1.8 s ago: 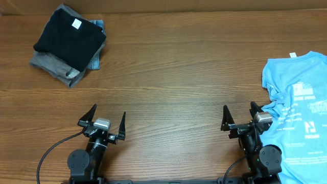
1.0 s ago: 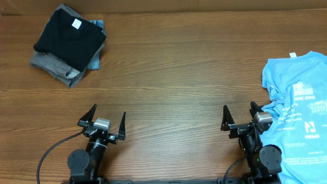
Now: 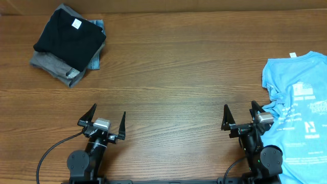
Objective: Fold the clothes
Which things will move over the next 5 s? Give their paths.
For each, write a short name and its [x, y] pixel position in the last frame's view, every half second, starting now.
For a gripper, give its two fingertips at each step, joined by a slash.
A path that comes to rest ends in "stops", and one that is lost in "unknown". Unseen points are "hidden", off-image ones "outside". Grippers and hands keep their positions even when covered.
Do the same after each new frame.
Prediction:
light blue printed T-shirt: [302, 120] [302, 120] [302, 120] [302, 120] [302, 120] [302, 120] [302, 118] [306, 108] [281, 101] [235, 99] [207, 97]
robot's left gripper: [97, 104]/[124, 112] [84, 94]/[117, 104] [85, 76]/[115, 80] [93, 74]/[121, 76] [95, 75]/[122, 76] [95, 75]/[122, 76] [95, 74]/[122, 76] [95, 73]/[122, 74] [68, 47]/[104, 51] [68, 40]/[106, 47] [133, 43]/[156, 49]
robot's right gripper: [226, 106]/[252, 102] [227, 105]/[252, 101] [219, 78]/[245, 82] [239, 59]/[260, 71] [271, 82]/[283, 96] [280, 90]/[290, 105] [283, 97]/[283, 97] outside [185, 32]/[190, 29] [184, 44]/[207, 38] [249, 51]/[277, 54]

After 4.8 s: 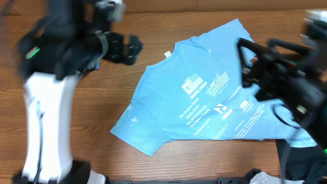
light blue printed T-shirt: [207, 97] [207, 97] [207, 97] [207, 97] [207, 97] [181, 93] [170, 90] [169, 90] [169, 90] [172, 90] [177, 91]
crumpled black garment: [286, 119] [286, 119] [286, 119] [286, 119] [286, 119] [286, 119] [284, 119] [284, 119] [284, 119] [286, 121] [291, 124]
robot's left gripper: [116, 39]/[144, 46] [138, 56]/[157, 60] [143, 68]/[154, 70] [134, 67]/[150, 69] [144, 72]/[147, 72] [105, 70]/[105, 70] [96, 59]/[107, 55] [126, 57]/[138, 57] [146, 65]/[160, 68] [146, 72]/[158, 74] [145, 70]/[160, 73]
robot's right gripper: [241, 44]/[269, 44] [243, 57]/[269, 61] [226, 54]/[248, 59] [225, 53]/[247, 59] [226, 52]/[249, 58] [243, 42]/[270, 54] [270, 60]/[287, 74] [283, 73]/[294, 90] [274, 82]/[281, 93] [312, 110]/[312, 110] outside

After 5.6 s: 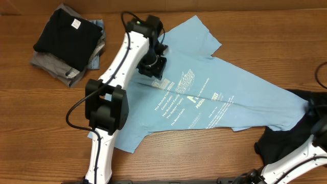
light blue printed T-shirt: [183, 92] [183, 92] [183, 92] [179, 93] [171, 93] [167, 93] [167, 93] [167, 93] [168, 92] [183, 85] [203, 78]
crumpled black garment: [296, 129] [296, 129] [296, 129] [295, 127] [293, 123] [301, 124] [308, 126] stops
robot's left gripper: [153, 77]/[161, 78] [151, 87]/[158, 89] [123, 78]/[128, 77] [121, 83]/[122, 83] [100, 91]/[100, 91] [100, 93]/[100, 93] [97, 90]/[105, 87] [94, 76]/[106, 73] [95, 76]/[106, 73] [96, 74]/[108, 71] [104, 74]/[115, 72]
robot's right gripper: [310, 116]/[310, 117] outside [305, 91]/[308, 103] [301, 93]/[306, 107] [294, 106]/[300, 121] outside outside [275, 79]/[288, 93] [270, 96]/[272, 97] [313, 6]/[323, 15] [294, 46]/[307, 61]

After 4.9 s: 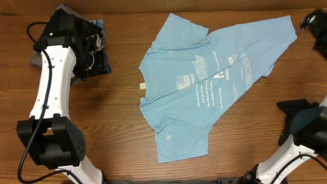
light blue printed T-shirt: [203, 78] [203, 78] [199, 79] [190, 82] [181, 83] [181, 83] [181, 83] [186, 84] [186, 89] stops
robot's left gripper: [99, 74]/[111, 71] [135, 84]/[144, 85] [143, 100]/[150, 102] [119, 102]/[119, 102] [116, 102]/[117, 102] [116, 102]/[118, 102] [116, 102]/[118, 102] [112, 104]/[113, 104] [105, 108]/[109, 107] [120, 110]/[129, 109] [131, 141]/[132, 140]
robot's right gripper: [299, 30]/[315, 49] [270, 71]/[278, 82] [260, 76]/[271, 89] [258, 79]/[264, 86] [235, 79]/[237, 82] [241, 82]/[246, 87] [238, 86]/[238, 86] [290, 73]/[290, 73] [299, 57]/[321, 80] [285, 56]/[308, 77] [286, 56]/[309, 76]

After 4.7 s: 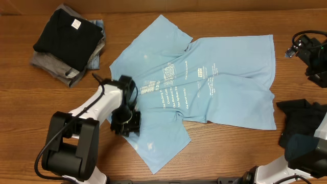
light blue printed T-shirt: [186, 89] [185, 89] [178, 92] stops
robot's left gripper: [128, 137]/[138, 135] [119, 140]/[119, 140] [98, 137]/[98, 137] [97, 136]/[98, 135] [98, 135]/[99, 135] [95, 140]/[96, 140] [89, 129]/[99, 123] [88, 95]/[98, 89] [112, 74]/[123, 74] [134, 63]/[136, 63] [127, 59]/[131, 59]
robot's right gripper: [285, 56]/[308, 77] [284, 55]/[306, 76] [255, 105]/[271, 121] [250, 133]/[251, 135] [282, 133]/[282, 133] [271, 114]/[285, 132] [255, 75]/[261, 81] [247, 59]/[247, 60] [248, 56]/[253, 65] [257, 50]/[266, 58] [257, 69]/[270, 81]

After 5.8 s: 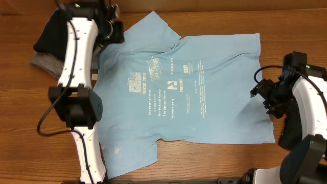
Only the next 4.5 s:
robot's left gripper: [115, 40]/[122, 39] [74, 50]/[87, 48] [66, 103]/[81, 97] [75, 120]/[87, 115] [83, 130]/[94, 124] [103, 148]/[117, 139] [113, 156]/[114, 154] [105, 148]/[113, 141] [107, 163]/[116, 156] [102, 167]/[111, 160]
robot's right gripper: [251, 97]/[266, 112] [255, 100]/[273, 120] [252, 127]/[262, 146] [260, 137]/[261, 139] [274, 122]/[274, 123] [273, 119]/[273, 119] [273, 117]/[273, 117] [272, 116]/[272, 117] [272, 116]/[272, 116] [271, 114]/[271, 114]

